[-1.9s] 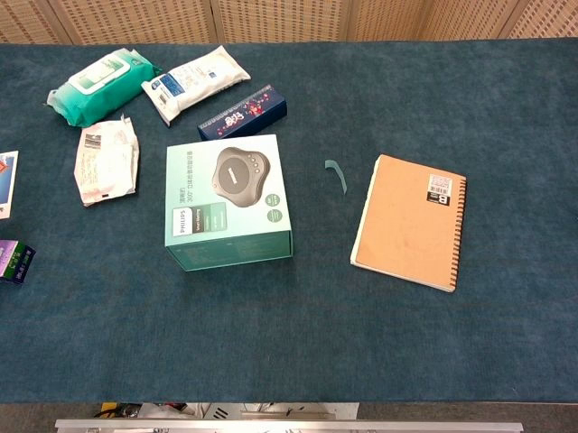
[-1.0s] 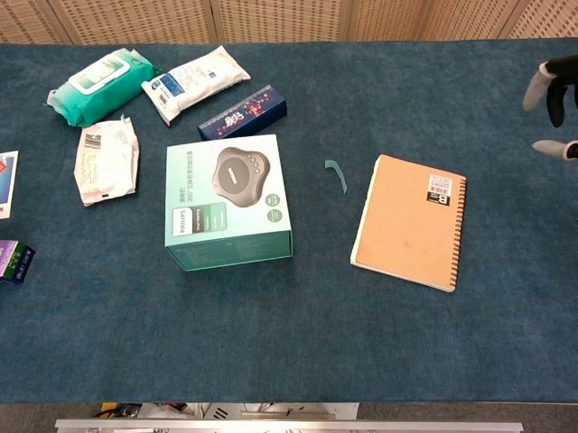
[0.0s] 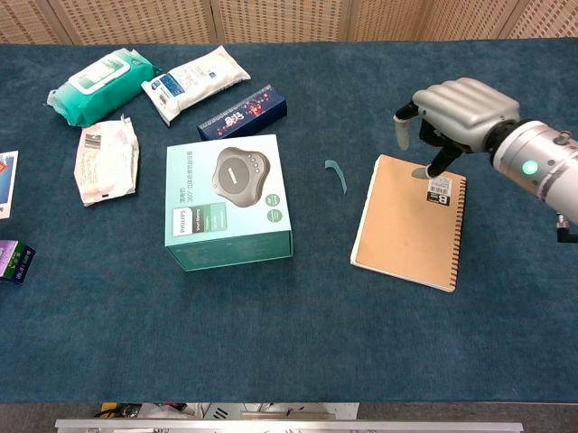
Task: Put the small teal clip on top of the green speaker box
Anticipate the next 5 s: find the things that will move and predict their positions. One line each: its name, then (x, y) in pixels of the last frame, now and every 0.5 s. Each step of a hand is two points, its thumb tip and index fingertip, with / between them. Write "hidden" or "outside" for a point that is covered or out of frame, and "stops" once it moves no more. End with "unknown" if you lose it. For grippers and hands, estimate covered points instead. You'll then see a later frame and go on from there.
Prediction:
right robot hand: (414, 174)/(404, 148) (375, 183)/(367, 158) (354, 188)/(346, 164) (340, 186)/(332, 163) (343, 180)/(336, 157) (360, 176)/(354, 152) (358, 176)/(352, 153) (357, 189)/(350, 166) (352, 196)/(345, 172) (348, 194)/(341, 174) (346, 182)/(342, 170)

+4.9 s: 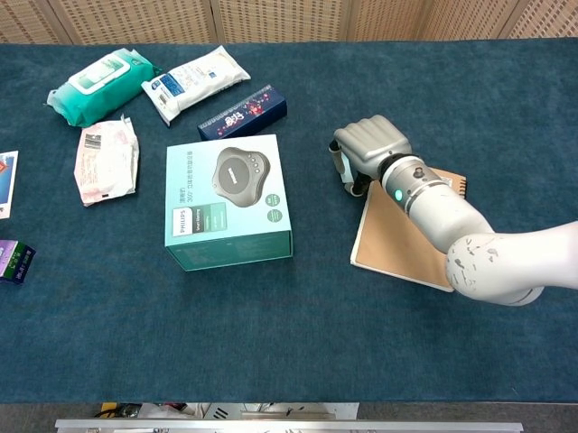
small teal paper strip: (347, 169) (345, 158) (341, 149) (295, 125) (243, 118) (218, 153) (223, 165) (229, 175) (233, 179) stops
right robot hand: (347, 186)/(342, 172) (343, 165)/(342, 161) (340, 145)/(340, 149) (293, 112)/(290, 116) (240, 97)/(235, 101) (213, 138)/(209, 143) (220, 151)/(215, 156) (226, 165)/(221, 167) (237, 171)/(224, 152) (256, 161)/(234, 118) (318, 109)/(296, 66)

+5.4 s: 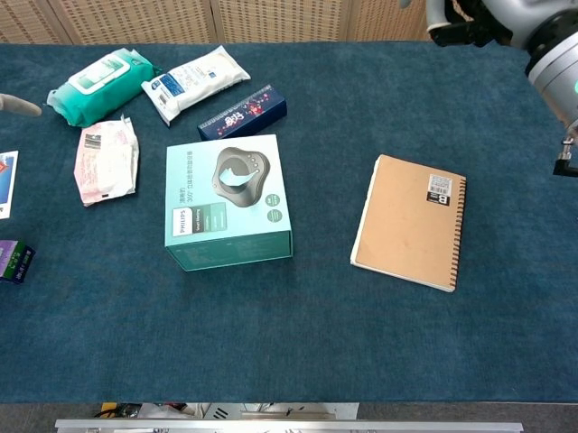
right robot hand: (432, 2)/(404, 5) (463, 3)/(435, 7) (475, 1)/(449, 6) (488, 2)/(461, 8) (505, 0)/(477, 5) (514, 1)/(486, 5) (515, 2)/(487, 7) (513, 2)/(484, 8) (516, 2)/(487, 8) (519, 2)/(490, 8) (520, 3)/(491, 9)
left robot hand: (0, 142)/(40, 112) (91, 159)/(140, 136) (151, 172)/(196, 156) (181, 184)/(224, 170) (194, 186)/(235, 174) (190, 186)/(230, 175) (187, 184)/(226, 173) (182, 185)/(222, 174) (184, 190)/(224, 179) (189, 196)/(230, 185) (190, 197)/(230, 185)

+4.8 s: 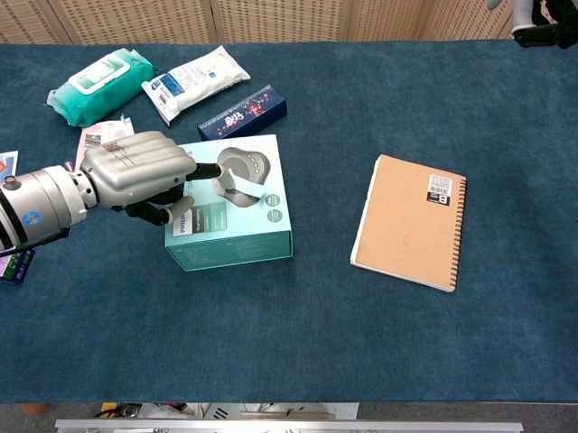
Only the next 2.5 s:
small teal paper strip: (244, 186) (237, 180) (233, 178) stops
left robot hand: (191, 199)/(232, 188) (188, 193)/(228, 181) (182, 188)/(222, 177) (141, 160)/(181, 134) (89, 127)/(128, 81) outside

